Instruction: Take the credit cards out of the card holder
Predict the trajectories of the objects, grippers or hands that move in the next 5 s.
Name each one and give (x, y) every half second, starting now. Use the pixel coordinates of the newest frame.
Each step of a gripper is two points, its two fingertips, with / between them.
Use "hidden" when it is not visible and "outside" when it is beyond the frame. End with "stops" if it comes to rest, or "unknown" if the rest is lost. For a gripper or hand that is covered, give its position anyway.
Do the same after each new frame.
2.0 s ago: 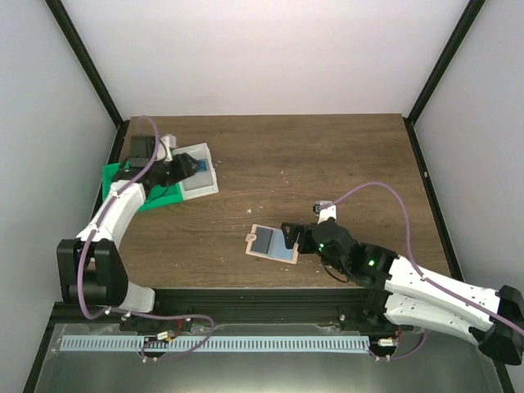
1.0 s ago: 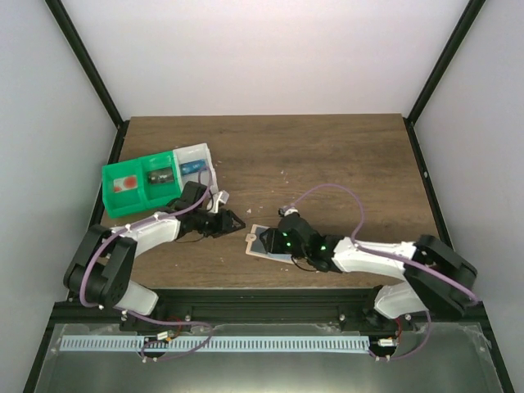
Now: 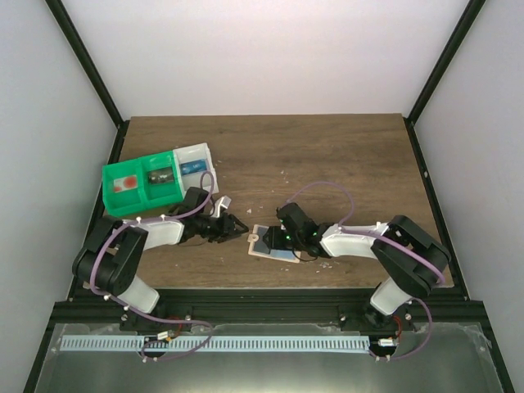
robot's left gripper: (242, 233)/(248, 230) (244, 227)/(250, 223) (260, 223)/(266, 219) (260, 226)/(267, 222) (257, 230)/(265, 226) (256, 233)/(264, 229) stops

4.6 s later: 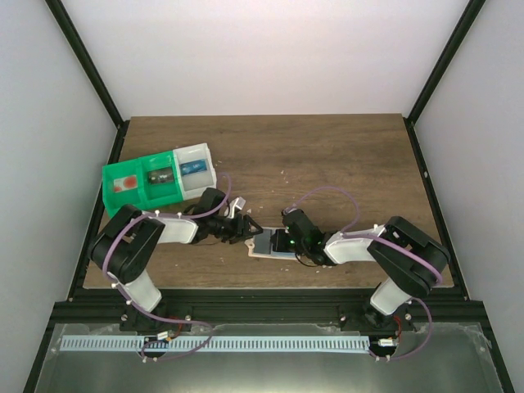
robot's left gripper: (254, 235)/(262, 231) (255, 234)/(263, 230) (253, 233)/(262, 230) (255, 233)/(264, 229) (258, 232)/(265, 227) (262, 231)/(267, 227) (268, 233)/(270, 231) stops
robot's right gripper: (272, 238)/(272, 238) (272, 238)/(272, 238) (272, 238)/(272, 238) (272, 238)/(272, 238) (271, 238)/(271, 238) (270, 239)/(273, 239) (275, 241)/(279, 241) stops

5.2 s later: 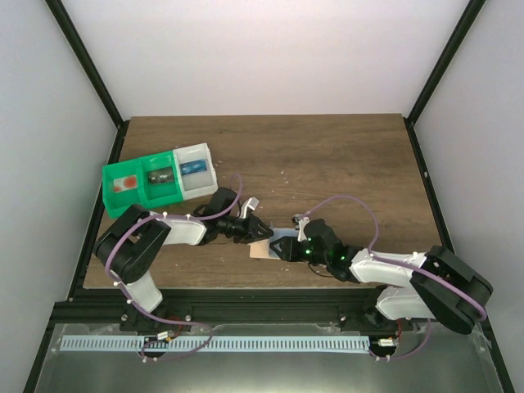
robot's left gripper: (270, 235)/(273, 234) (271, 235)/(274, 233) (268, 233)/(271, 232) (265, 234)/(269, 232) (264, 235)/(269, 233) (264, 235)/(269, 233) (259, 234)/(265, 232) (255, 230)/(261, 228) (256, 231)/(263, 229) (257, 235)/(264, 233) (256, 238)/(264, 236)
robot's right gripper: (271, 245)/(280, 245) (270, 247)/(278, 247) (274, 245)/(281, 245) (277, 246)/(283, 246) (278, 242)/(283, 242) (276, 243)/(276, 243) (272, 241)/(272, 241) stops

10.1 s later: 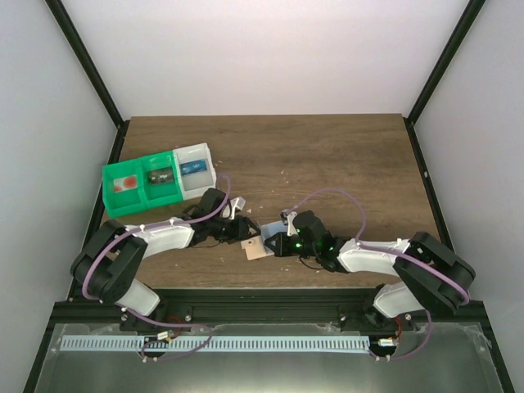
black VIP card: hidden hidden hidden hidden (272, 237) (272, 237) (270, 237) (270, 237) (267, 237) (254, 234) (259, 231)
robot's left gripper: (252, 235)/(260, 233) (248, 240)/(256, 237) (248, 234)/(256, 232) (254, 235)/(259, 233) (258, 238)/(265, 235) (259, 241)/(266, 237) (260, 238)/(266, 235) (264, 238)/(266, 237) (265, 237)/(265, 237) (250, 235)/(250, 235) (254, 228)/(254, 228)
robot's right gripper: (266, 242)/(266, 242) (269, 241)/(270, 241) (262, 244)/(263, 244) (264, 243)/(265, 243) (281, 238)/(286, 239) (281, 233)/(287, 233) (278, 239)/(283, 239) (279, 240)/(283, 241) (279, 240)/(283, 241) (279, 241)/(282, 241) (277, 220)/(283, 218)

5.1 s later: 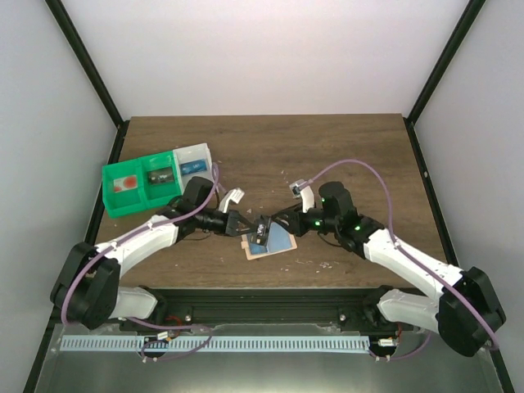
black VIP card: (261, 230) (262, 243) (264, 245) (259, 231) (255, 200) (251, 193) (249, 193) (235, 188) (199, 178) (162, 175) (160, 174)
robot's left gripper: (255, 229)/(255, 229) (259, 243)/(259, 243) (259, 244)/(259, 245) (234, 209)/(239, 207) (232, 206)/(235, 202) (235, 199)/(236, 196) (237, 195)/(237, 195) (229, 187)/(229, 187) (184, 180)/(184, 180) (153, 174)/(153, 174) (153, 173)/(153, 173)
robot's right gripper: (273, 217)/(278, 214) (266, 230)/(272, 223) (268, 232)/(268, 232) (268, 215)/(268, 215) (268, 187)/(268, 187) (264, 182)/(264, 183) (262, 185)/(262, 186) (265, 195)/(274, 201) (277, 213)/(292, 214) (285, 216)/(301, 215) (289, 217)/(306, 213)

